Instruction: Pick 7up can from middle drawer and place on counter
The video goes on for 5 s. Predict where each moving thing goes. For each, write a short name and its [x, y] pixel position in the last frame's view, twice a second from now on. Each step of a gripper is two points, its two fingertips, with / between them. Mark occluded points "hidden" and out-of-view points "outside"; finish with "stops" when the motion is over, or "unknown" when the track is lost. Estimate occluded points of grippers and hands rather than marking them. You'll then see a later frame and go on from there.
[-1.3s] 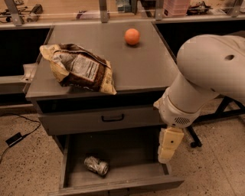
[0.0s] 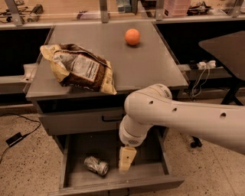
robot gripper with tan fingers: [123, 172]/[122, 132] [118, 175]/[117, 136] [109, 176]/[109, 140] [101, 177]/[102, 145] [92, 178]/[95, 149] [89, 180]/[94, 152] [89, 177]/[94, 153] [89, 173]/[94, 156] [90, 172]/[95, 158] stops

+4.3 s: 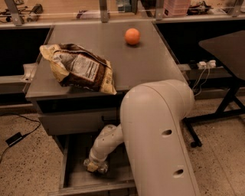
silver 7up can: [96, 166] [96, 166] [98, 167] [99, 165] [98, 159] [103, 155] [103, 153] [100, 162] [108, 147] [127, 117] [132, 105]
robot gripper with tan fingers: [90, 171]/[95, 159] [91, 172]/[96, 159] [93, 173]/[97, 158] [94, 171]/[98, 154] [94, 166]/[97, 149] [98, 163]/[100, 145] [98, 162]/[100, 143] [97, 174]/[95, 151] [104, 162]/[101, 134] [120, 132]/[122, 102] [124, 120]/[127, 88]

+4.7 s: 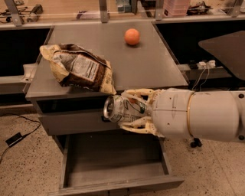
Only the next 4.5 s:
silver 7up can: [127, 110] [134, 102] [153, 82] [175, 65] [195, 64] [178, 64] [165, 61] [140, 64] [133, 68] [132, 70]
robot gripper with tan fingers: [119, 126]/[123, 94] [127, 117]/[130, 86] [145, 96]/[148, 66] [167, 76]/[170, 50] [185, 70]/[188, 51] [169, 70]/[172, 50] [157, 69]/[161, 48] [134, 71]/[136, 52] [128, 76]/[130, 58] [126, 79]/[129, 60]

